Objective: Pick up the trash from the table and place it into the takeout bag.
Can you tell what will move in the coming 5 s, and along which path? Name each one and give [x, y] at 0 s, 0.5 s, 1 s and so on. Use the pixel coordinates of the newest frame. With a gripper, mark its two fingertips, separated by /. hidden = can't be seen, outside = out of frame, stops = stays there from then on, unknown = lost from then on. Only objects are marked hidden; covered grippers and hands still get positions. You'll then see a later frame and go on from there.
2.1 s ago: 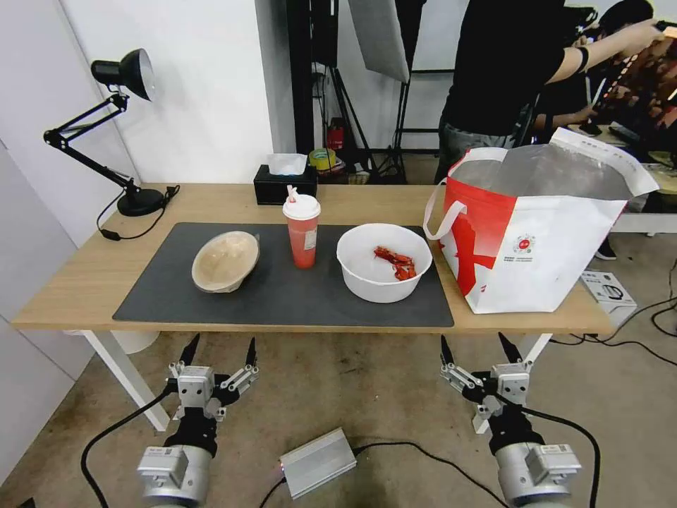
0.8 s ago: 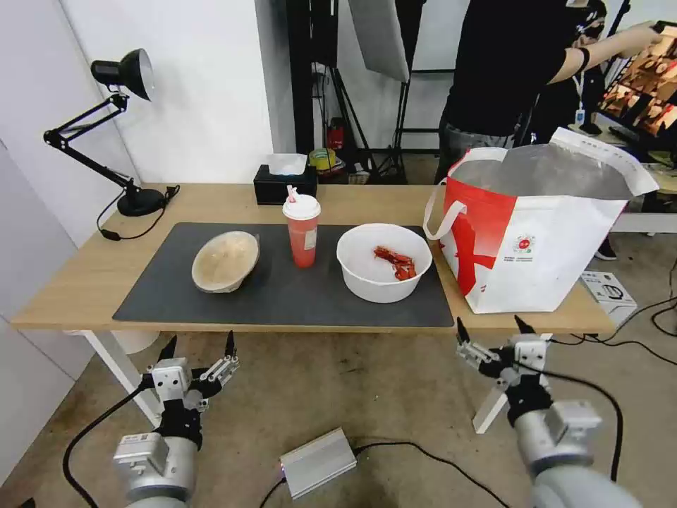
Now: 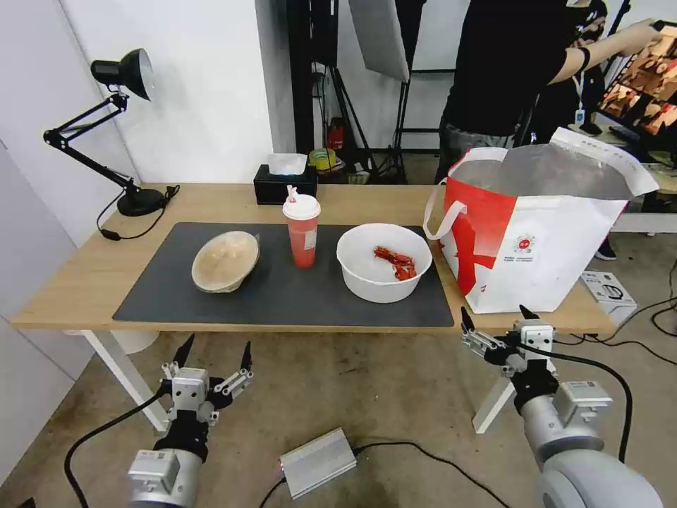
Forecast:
robot's right gripper: [522, 308]/[464, 310] [503, 284]/[444, 291] [457, 232]/[408, 254] [408, 229]/[375, 262] [416, 228]/[392, 268] [416, 235]/[396, 277] [394, 236]/[375, 278] [376, 242]/[357, 280] [377, 253]/[355, 286] [383, 260]/[361, 292] [387, 263]/[365, 294]

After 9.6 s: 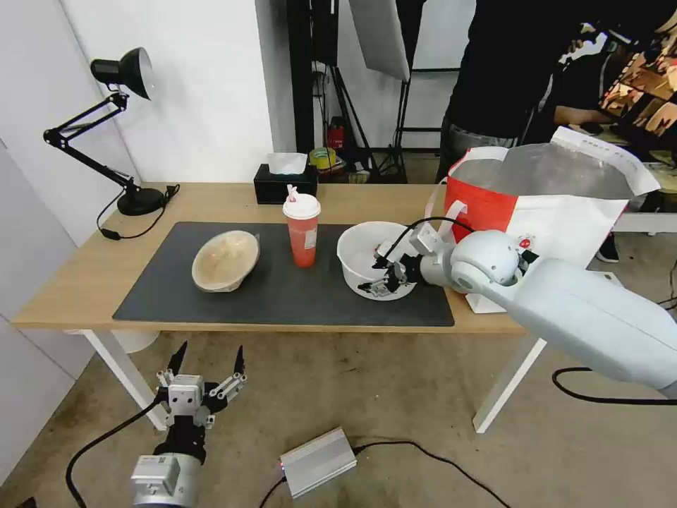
white plastic bowl with crayfish scraps: [384, 260] [387, 259] [389, 257] [392, 257] [393, 259] [390, 259] [371, 255] [361, 255] [364, 255] [366, 243] [374, 209]
robot's right gripper: [375, 267]/[361, 288] [369, 275]/[362, 285] [367, 279]/[363, 283] [365, 280]/[365, 281] [363, 282]/[363, 282] [358, 278]/[358, 279] [343, 279]/[343, 279] [335, 282]/[335, 282] [340, 287]/[340, 287] [340, 279]/[340, 279] [345, 240]/[345, 241]

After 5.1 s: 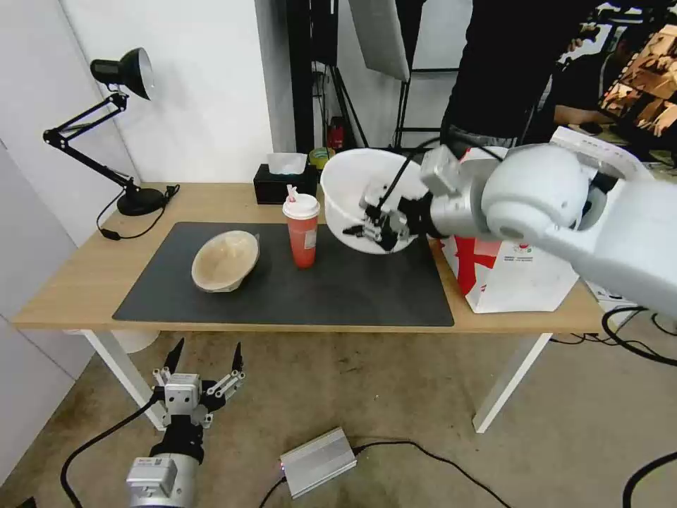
white plastic bowl with crayfish scraps: [377, 201] [400, 157] [432, 125] [472, 120] [506, 130] [530, 144] [540, 155] [543, 159] [546, 159] [548, 163] [549, 167]
robot's right gripper: [346, 231]/[346, 231] [357, 178]/[357, 178] [398, 145]/[398, 145] [434, 140]/[433, 140] [470, 150]/[469, 150] [493, 169]/[493, 169] [499, 182]/[499, 182] [501, 188]/[501, 188] [504, 185]/[504, 185] [508, 181]/[508, 181] [507, 189]/[507, 189]

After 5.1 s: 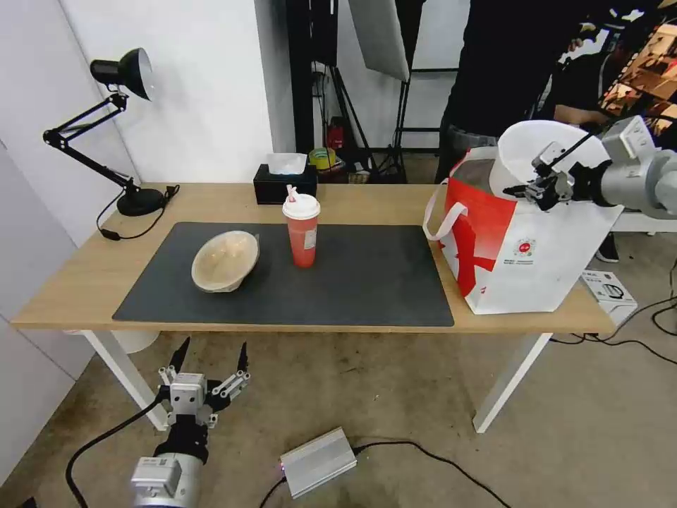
robot's left gripper: [187, 342]/[246, 346] [188, 342]/[246, 346] [188, 342]/[247, 346] [188, 342]/[246, 346] [186, 342]/[245, 346] [186, 344]/[245, 347] [181, 347]/[240, 350] [174, 350]/[234, 351] stops
robot's right gripper: [506, 191]/[506, 191] [509, 183]/[497, 194] [521, 165]/[492, 196] [517, 133]/[480, 166] [483, 85]/[436, 114] [531, 67]/[473, 87] [566, 99]/[500, 126] [566, 144]/[495, 163] [576, 178]/[500, 194] [569, 232]/[494, 243] [551, 269]/[482, 275]

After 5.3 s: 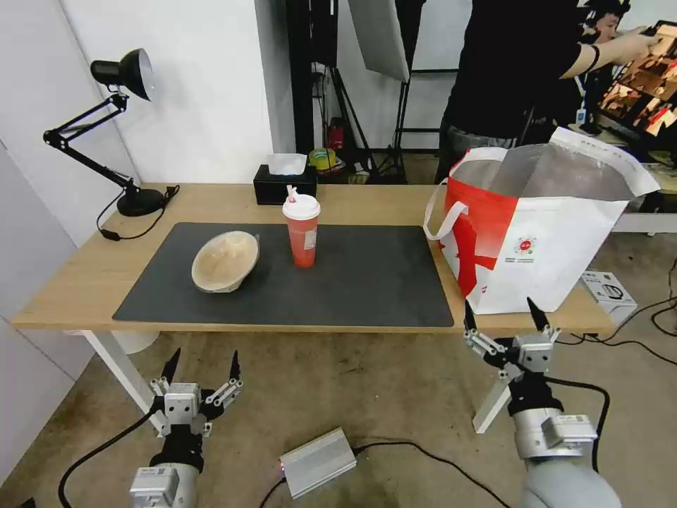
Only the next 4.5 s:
robot's left gripper: [177, 352]/[237, 353] [178, 353]/[237, 355] [173, 346]/[234, 348] [169, 339]/[232, 342] stops
robot's right gripper: [534, 291]/[472, 295] [526, 325]/[468, 326] [529, 331]/[472, 330] [529, 329]/[472, 329] [528, 329]/[471, 329] [520, 338]/[464, 340] [504, 341]/[450, 349] [506, 339]/[453, 344] [503, 337]/[450, 344] [498, 326]/[445, 334]

